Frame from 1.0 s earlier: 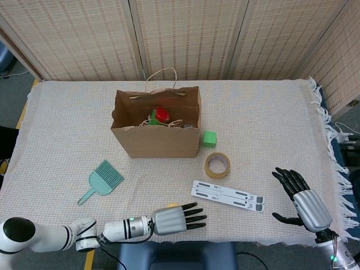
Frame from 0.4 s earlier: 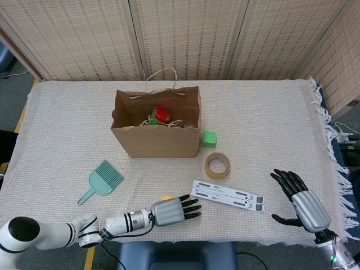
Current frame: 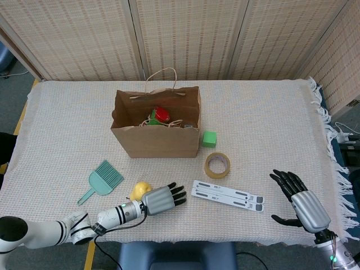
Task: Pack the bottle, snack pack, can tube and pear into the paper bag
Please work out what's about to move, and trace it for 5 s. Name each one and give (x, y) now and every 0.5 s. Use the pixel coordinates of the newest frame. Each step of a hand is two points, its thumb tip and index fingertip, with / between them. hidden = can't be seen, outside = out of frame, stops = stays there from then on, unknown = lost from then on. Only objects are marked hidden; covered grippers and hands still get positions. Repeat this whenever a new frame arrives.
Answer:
yellow pear: (141, 191) (137, 186) (120, 182) hidden (124, 183) (125, 186) hidden (103, 160) (105, 135) (124, 108) (150, 106)
left robot hand: (171, 205)/(186, 200) (160, 192)/(174, 184) (143, 183)/(155, 173) (129, 182)/(139, 171) (123, 186)/(133, 172) (125, 191)/(135, 180) (121, 194)/(130, 187) (112, 174)/(122, 163) (108, 144)/(116, 122) (131, 118)/(131, 91) (155, 115)/(160, 90)

